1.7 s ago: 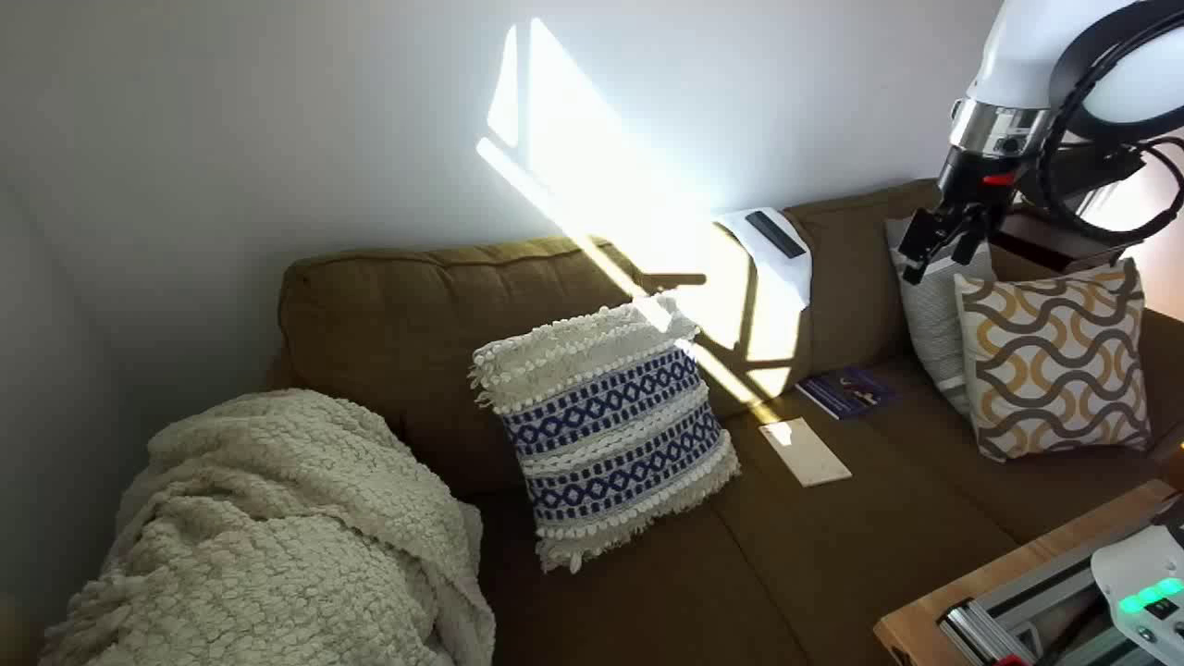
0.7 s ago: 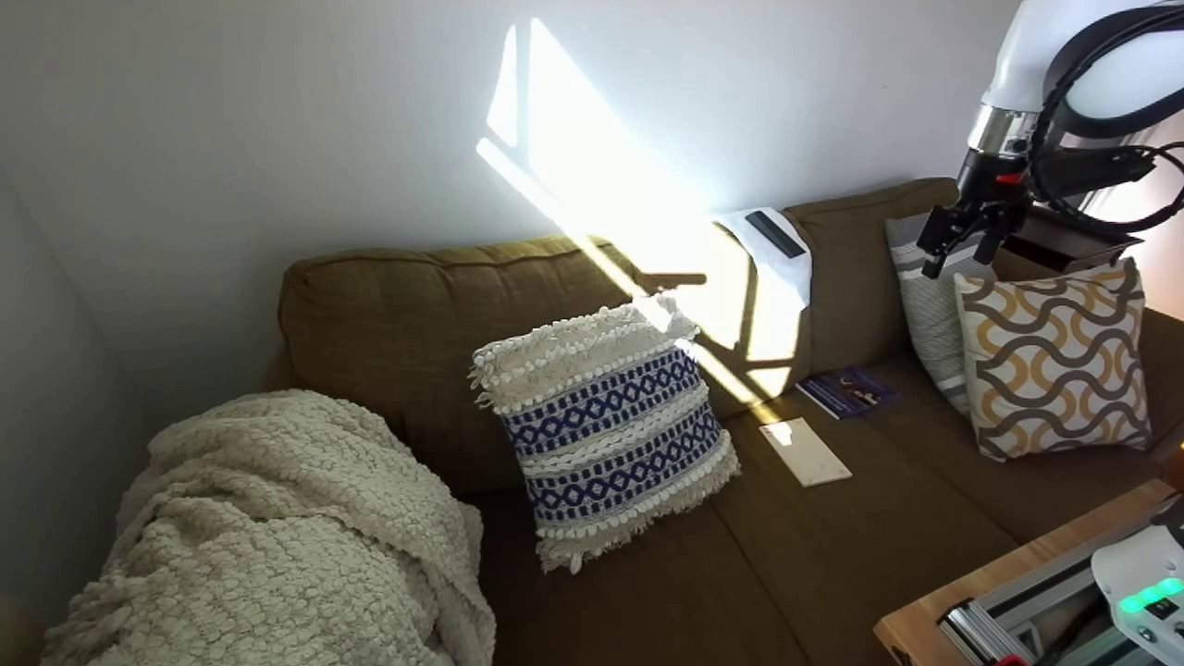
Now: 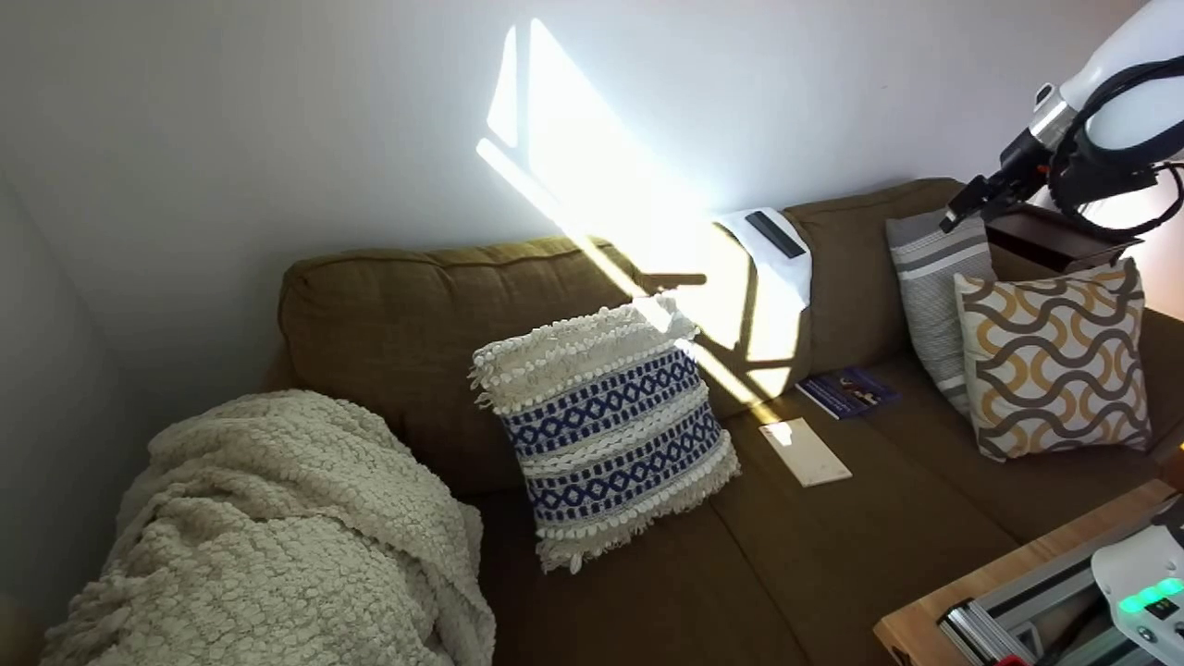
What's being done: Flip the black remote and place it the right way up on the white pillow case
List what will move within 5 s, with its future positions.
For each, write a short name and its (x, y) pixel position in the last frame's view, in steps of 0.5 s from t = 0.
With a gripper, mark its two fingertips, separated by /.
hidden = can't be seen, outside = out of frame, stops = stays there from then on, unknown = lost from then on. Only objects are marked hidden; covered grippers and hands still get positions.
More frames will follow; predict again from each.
gripper: (982, 220)/(944, 230) (981, 220)/(943, 230) (964, 216)/(928, 225) (930, 235)/(898, 241) (929, 233)/(896, 239) (893, 230)/(863, 238) (850, 239)/(824, 250) (827, 248)/(803, 258) (820, 253)/(797, 262) (816, 253)/(794, 262) (807, 253)/(789, 260)

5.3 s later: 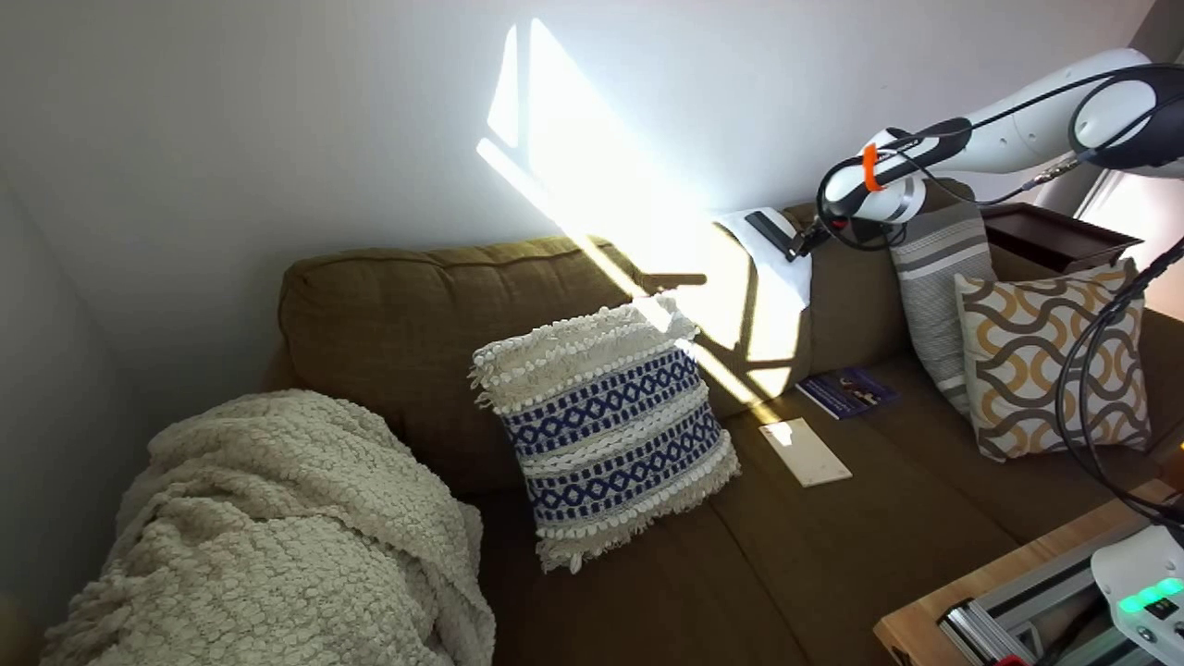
black remote: (775, 233) (775, 231) (775, 228) (774, 225) (773, 221) (770, 220) (765, 220) (757, 220) (749, 220) (745, 223) (741, 226)
gripper: (802, 255)/(790, 260) (806, 250)/(796, 256) (819, 229)/(809, 240) (814, 225)/(807, 239) (810, 216)/(806, 233) (808, 210)/(806, 228) (801, 211)/(799, 229) (784, 210)/(783, 229) (777, 212)/(777, 230) (767, 214)/(767, 233) (758, 217)/(759, 236)

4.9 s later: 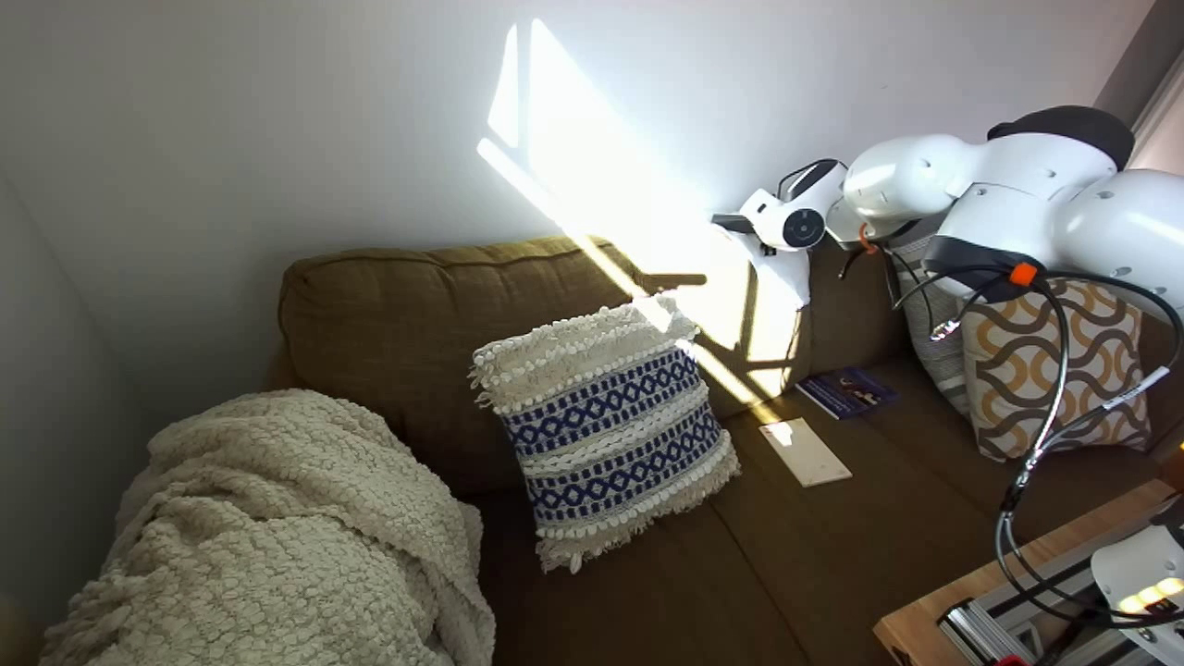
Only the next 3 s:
gripper: (760, 216)/(760, 235) (749, 231)/(751, 250) (748, 221)/(750, 252) (764, 212)/(761, 248) (789, 207)/(779, 240) (803, 208)/(786, 234) (795, 193)/(772, 206)

